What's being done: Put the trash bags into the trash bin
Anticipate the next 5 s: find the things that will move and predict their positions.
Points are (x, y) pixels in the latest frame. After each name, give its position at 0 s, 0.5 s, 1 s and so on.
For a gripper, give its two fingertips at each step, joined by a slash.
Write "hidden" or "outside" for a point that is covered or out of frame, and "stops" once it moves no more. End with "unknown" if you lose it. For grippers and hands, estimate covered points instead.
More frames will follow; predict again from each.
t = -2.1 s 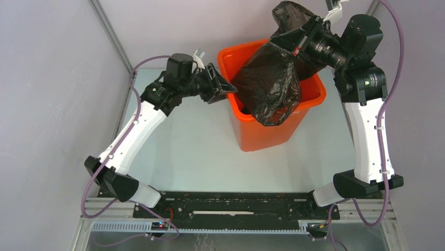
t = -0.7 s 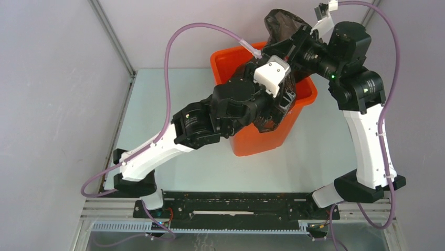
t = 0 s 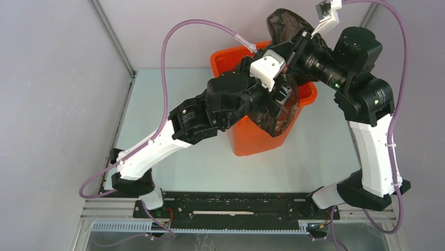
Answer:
black trash bag: (277, 74) (275, 75) (274, 72) (273, 73) (269, 73) (268, 73) (266, 74) (261, 82) (259, 76) (258, 84) (257, 91)
robot's left gripper: (266, 76)/(289, 93) (266, 81)/(266, 81) (234, 75)/(234, 75) (236, 75)/(236, 75) (221, 66)/(221, 66) (219, 66)/(219, 66) (213, 84)/(213, 84) (209, 92)/(209, 92) (206, 85)/(206, 85) (200, 84)/(201, 82) (203, 109)/(208, 99)
robot's right gripper: (263, 51)/(263, 51) (259, 55)/(275, 57) (291, 74)/(305, 75) (272, 78)/(287, 80) (280, 84)/(296, 85) (288, 82)/(298, 86) (292, 115)/(292, 115) (283, 95)/(294, 99) (278, 80)/(279, 80) (281, 125)/(281, 125) (281, 130)/(281, 130)

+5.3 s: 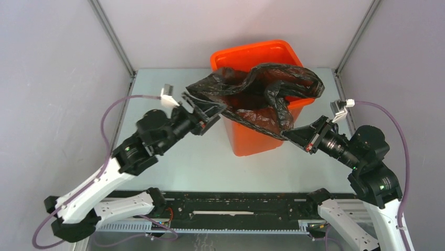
black trash bag: (256, 96) (250, 99) (247, 101) (246, 102) (244, 103) (242, 103) (242, 102) (245, 101) (248, 100) (251, 98) (251, 96)
orange trash bin: (261, 96) (257, 97) (254, 97) stops
robot's left gripper: (221, 115)/(227, 105) (222, 111)/(223, 110) (216, 109)/(217, 108) (216, 109)/(217, 107) (213, 109)/(215, 107) (213, 109)/(214, 107) (201, 112)/(208, 103) (202, 106)/(203, 106) (191, 101)/(191, 101) (193, 97)/(193, 97) (192, 98)/(197, 93)
robot's right gripper: (280, 131)/(280, 131) (284, 140)/(285, 140) (295, 136)/(308, 138) (298, 91)/(311, 97) (297, 90)/(309, 95) (301, 93)/(311, 97) (299, 91)/(299, 91) (308, 87)/(308, 87) (343, 94)/(343, 94) (322, 78)/(322, 78) (309, 66)/(315, 70)

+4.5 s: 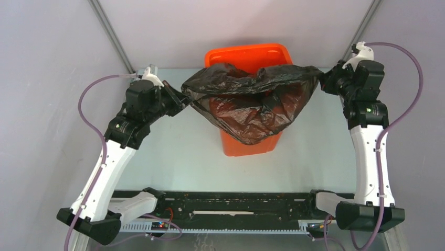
black trash bag: (251, 98) (251, 96) (250, 95) (249, 95) (248, 95) (249, 94) (251, 91) (253, 90) (254, 88) (251, 86) (253, 83)
robot's left gripper: (192, 98)/(192, 98) (190, 100)/(197, 95) (168, 107)/(180, 100) (173, 105)/(188, 99) (177, 106)/(193, 103) (163, 96)/(180, 95) (185, 79)/(206, 94) (194, 69)/(215, 88) (205, 71)/(221, 87) (197, 61)/(206, 65) (200, 45)/(204, 46)
robot's right gripper: (321, 76)/(321, 76) (311, 67)/(318, 72) (321, 65)/(339, 66) (302, 68)/(319, 65) (291, 83)/(310, 70) (295, 65)/(297, 64) (291, 51)/(291, 51) (298, 43)/(298, 43) (293, 42)/(293, 42) (295, 45)/(295, 45) (294, 40)/(294, 40)

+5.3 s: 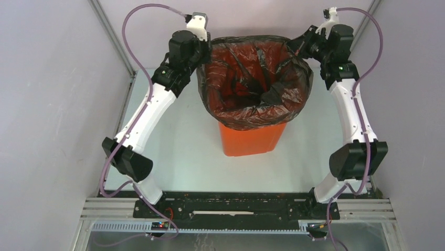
black trash bag: (254, 80) (253, 82) (252, 83) (252, 84) (251, 86) (252, 86) (253, 86) (253, 86) (254, 88) (253, 93) (254, 94)
robot's left gripper: (206, 46)/(212, 47) (198, 43)/(208, 41) (199, 57)/(206, 52) (205, 75)/(212, 69) (185, 73)/(195, 60) (192, 99)/(193, 85) (206, 99)/(206, 95) (207, 104)/(207, 103) (210, 114)/(210, 114) (206, 119)/(206, 119) (213, 123)/(213, 123)
robot's right gripper: (288, 42)/(288, 42) (286, 39)/(286, 39) (282, 48)/(282, 48) (292, 54)/(292, 54) (307, 57)/(314, 67) (304, 84)/(309, 98) (293, 93)/(296, 100) (292, 97)/(292, 97) (293, 105)/(293, 105) (297, 112)/(300, 114) (300, 119)/(310, 126)

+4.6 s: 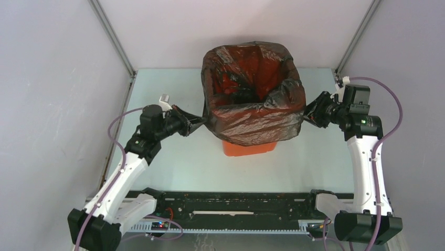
robot's left gripper: (206, 119)/(206, 119) (214, 122)/(214, 122) (216, 125)/(216, 125) (216, 124)/(216, 124) (216, 125)/(216, 125) (212, 125)/(214, 122) (213, 125)/(215, 122) (214, 125)/(214, 124) (213, 129)/(213, 129) stops
robot's right gripper: (297, 112)/(301, 116) (302, 124)/(313, 130) (295, 122)/(308, 123) (289, 121)/(289, 121) (290, 128)/(290, 128) (301, 109)/(311, 114) (269, 63)/(283, 65) (233, 88)/(250, 85) (220, 74)/(238, 71) (228, 78)/(246, 74) (242, 70)/(260, 66)

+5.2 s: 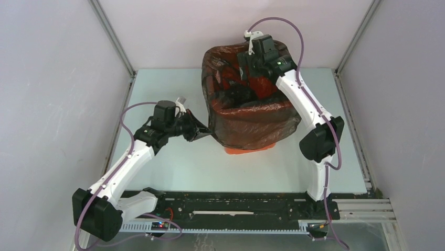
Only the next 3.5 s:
robot's left gripper: (212, 132)/(212, 132) (212, 132)/(212, 132) (212, 130)/(212, 130) (213, 129)/(213, 129) (202, 135)/(210, 128) (196, 127)/(205, 113) (178, 114)/(190, 101) (95, 81)/(112, 78)
robot's right gripper: (242, 73)/(260, 68) (241, 84)/(260, 79) (234, 105)/(252, 101) (232, 106)/(249, 103) (247, 77)/(269, 75) (289, 103)/(308, 100) (319, 106)/(344, 113) (342, 87)/(360, 89)

